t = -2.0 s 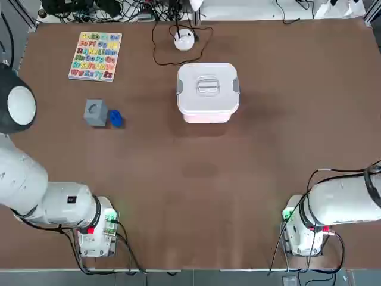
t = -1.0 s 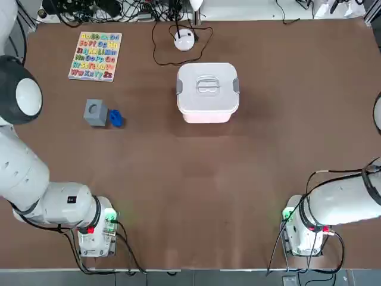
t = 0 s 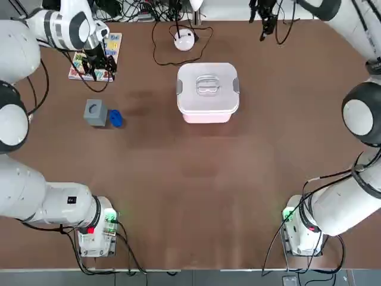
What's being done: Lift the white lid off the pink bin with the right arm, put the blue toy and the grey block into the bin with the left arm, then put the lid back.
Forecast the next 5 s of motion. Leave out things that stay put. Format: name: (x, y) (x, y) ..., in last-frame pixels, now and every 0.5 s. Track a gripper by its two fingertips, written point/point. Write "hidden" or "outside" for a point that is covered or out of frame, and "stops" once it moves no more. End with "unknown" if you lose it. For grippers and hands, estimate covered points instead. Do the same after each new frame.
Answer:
white lid: (208, 88) (208, 88) (208, 88) (208, 88) (208, 88) (208, 88) (208, 88) (208, 83) (221, 74) (235, 65) (248, 59)
blue toy: (115, 118) (115, 118) (115, 118) (115, 115) (114, 106) (110, 80) (105, 42) (113, 31) (142, 34) (169, 49) (179, 63)
left gripper: (95, 80)/(114, 80) (101, 101)/(118, 99) (104, 111)/(120, 110) (107, 112)/(121, 110) (107, 104)/(119, 102) (104, 78)/(115, 76) (99, 39)/(110, 37) (106, 29)/(117, 26) (135, 32)/(147, 29) (162, 46)/(174, 44) (172, 59)/(186, 56)
right gripper: (251, 23)/(261, 41) (230, 42)/(238, 60) (218, 56)/(222, 74) (213, 69)/(214, 84) (210, 79)/(210, 92) (208, 83)/(209, 93) (208, 83)/(208, 87) (209, 77)/(209, 80) (222, 67)/(222, 70) (235, 58)/(236, 61) (249, 51)/(249, 54)

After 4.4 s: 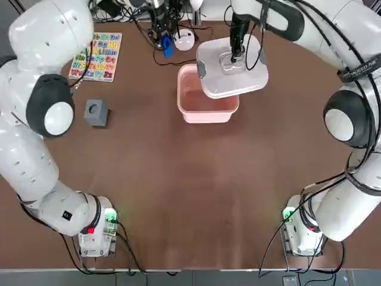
white lid: (232, 67) (245, 60) (258, 54) (271, 47) stops
blue toy: (167, 46) (177, 60) (187, 74) (198, 89) (197, 93) stops
left gripper: (160, 44)/(172, 41) (170, 57)/(183, 54) (180, 70)/(195, 67) (190, 83)/(206, 79) (146, 55)/(164, 52) (110, 56)/(128, 53) (96, 81)/(113, 79) (93, 102)/(108, 101) (91, 109)/(105, 109) (91, 111)/(104, 110) (94, 111)/(103, 110)
right gripper: (233, 59)/(233, 63) (246, 52)/(247, 56) (259, 45)/(260, 49) (273, 39)/(273, 42) stops

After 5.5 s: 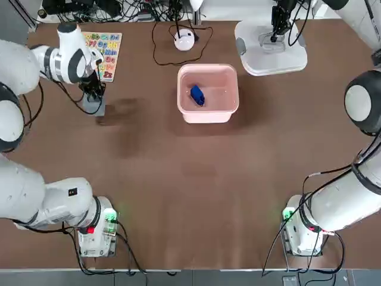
white lid: (271, 48) (271, 48) (271, 47) (271, 47) (271, 47) (268, 48) (261, 49) (247, 55) (229, 68) (216, 76) (211, 81)
grey block: (94, 103) (113, 62) (153, 52) (175, 66) (196, 80) (208, 89) (213, 93) (215, 95) (215, 95) hidden hidden
left gripper: (95, 101)/(100, 99) (113, 56)/(118, 55) (152, 41)/(158, 39) (171, 53)/(181, 50) (190, 64)/(203, 61) outside outside outside outside (62, 15)/(81, 13) (60, 15)/(79, 13)
right gripper: (273, 39)/(273, 42) (273, 39)/(273, 42) (273, 39)/(273, 42) (273, 38)/(274, 42) (273, 38)/(274, 42) (269, 39)/(270, 43) (262, 41)/(263, 45) (247, 47)/(248, 51) (230, 60)/(230, 64) (217, 69)/(217, 73) (212, 75)/(212, 78)

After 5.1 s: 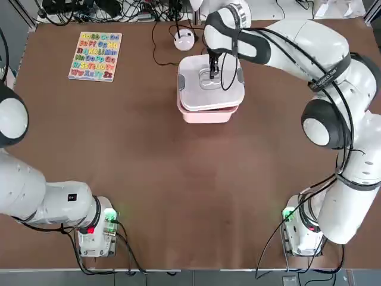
right gripper: (212, 76)/(212, 79) (211, 77)/(211, 80) (210, 80)/(210, 84) stops

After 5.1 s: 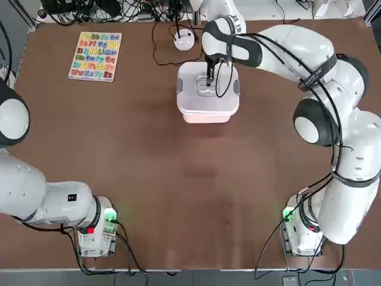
right gripper: (208, 83)/(208, 86) (208, 82)/(208, 85) (208, 80)/(208, 87) (208, 76)/(208, 88) (212, 65)/(215, 81) (224, 49)/(234, 64) (258, 33)/(278, 41) (296, 21)/(319, 25) (328, 13)/(353, 15) (340, 12)/(365, 13) (337, 12)/(362, 13)

